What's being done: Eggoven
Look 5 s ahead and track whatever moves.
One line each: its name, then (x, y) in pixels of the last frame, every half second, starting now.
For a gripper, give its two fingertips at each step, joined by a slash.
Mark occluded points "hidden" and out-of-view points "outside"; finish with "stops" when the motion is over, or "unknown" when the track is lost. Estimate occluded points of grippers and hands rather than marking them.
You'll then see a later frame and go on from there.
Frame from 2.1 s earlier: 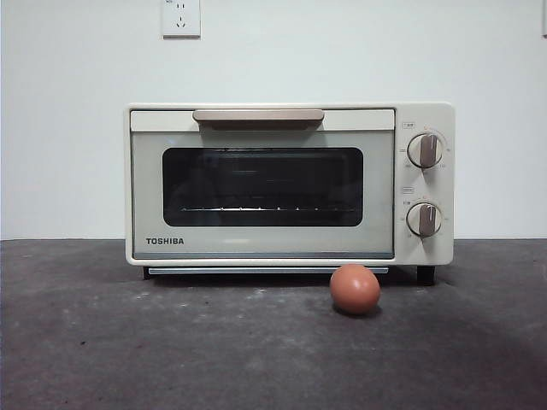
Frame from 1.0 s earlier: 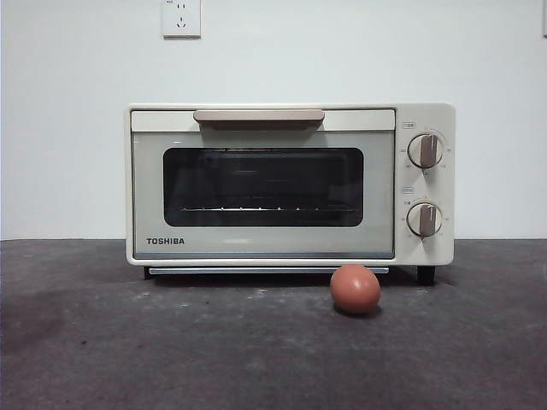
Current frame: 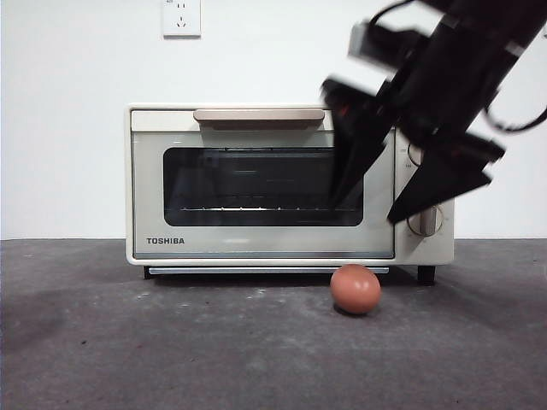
brown egg: (355, 289) (355, 289) (361, 289) (366, 266) (398, 110) (447, 20) (468, 1) (476, 1) (476, 2) (476, 4) (385, 100)
toaster oven door with glass window: (262, 184) (262, 184) (262, 184) (262, 184) (262, 184) (262, 184) (262, 184) (262, 183) (259, 207) (254, 267) (253, 281)
left gripper: outside outside outside outside (75, 43)/(79, 37) (184, 55)/(188, 49) (228, 99)/(232, 94) (254, 113)/(259, 109) (278, 122)/(284, 117) (286, 137)/(292, 131) (149, 67)/(155, 61)
right gripper: (332, 206)/(391, 221) (323, 276)/(383, 282) (330, 297)/(383, 296) (335, 274)/(387, 272) (363, 113)/(422, 123) (409, 21)/(465, 40) (436, 0)/(476, 13) (446, 0)/(485, 11) (444, 0)/(484, 15) (439, 0)/(484, 23) (352, 101)/(404, 114)

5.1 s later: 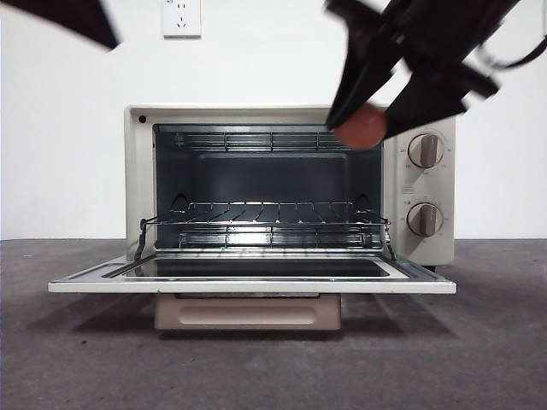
brown egg: (361, 126) (332, 195) (332, 201) (333, 201) (333, 201) (333, 201) (333, 201) (334, 191) (330, 188) (326, 192) (326, 192)
toaster oven door with glass window: (253, 281) (253, 281) (253, 281) (253, 281) (253, 281) (253, 281) (253, 281) (258, 241) (262, 198) (263, 184) (263, 184)
left gripper: (112, 48)/(118, 42) (12, 100)/(22, 91) (12, 100)/(22, 91) (12, 100)/(22, 91) (22, 98)/(31, 89) (53, 174)/(60, 166) (87, 286)/(93, 279) (114, 274)/(118, 268) (138, 214)/(140, 209) (142, 154)/(143, 149) (104, 92)/(107, 86)
right gripper: (330, 127)/(383, 138) (307, 198)/(352, 202) (307, 205)/(351, 210) (306, 205)/(351, 212) (309, 135)/(356, 150) outside outside outside outside outside outside

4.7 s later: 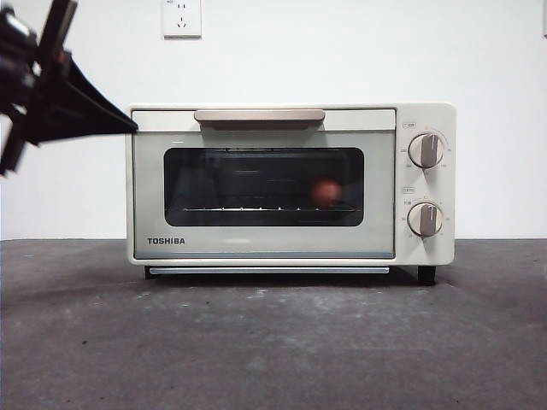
left gripper: (135, 132)/(137, 126) (78, 62)/(81, 56) (31, 26)/(36, 18) (25, 37)/(31, 28) (17, 34)/(23, 26) (12, 32)/(18, 24) outside outside outside outside outside
right gripper: outside outside (462, 49)/(473, 58) (465, 51)/(472, 58) (466, 47)/(473, 55) (467, 45)/(473, 54) (467, 45)/(473, 54) (467, 45)/(473, 54) (467, 45)/(473, 54) (467, 45)/(473, 54) (510, 50)/(518, 58)

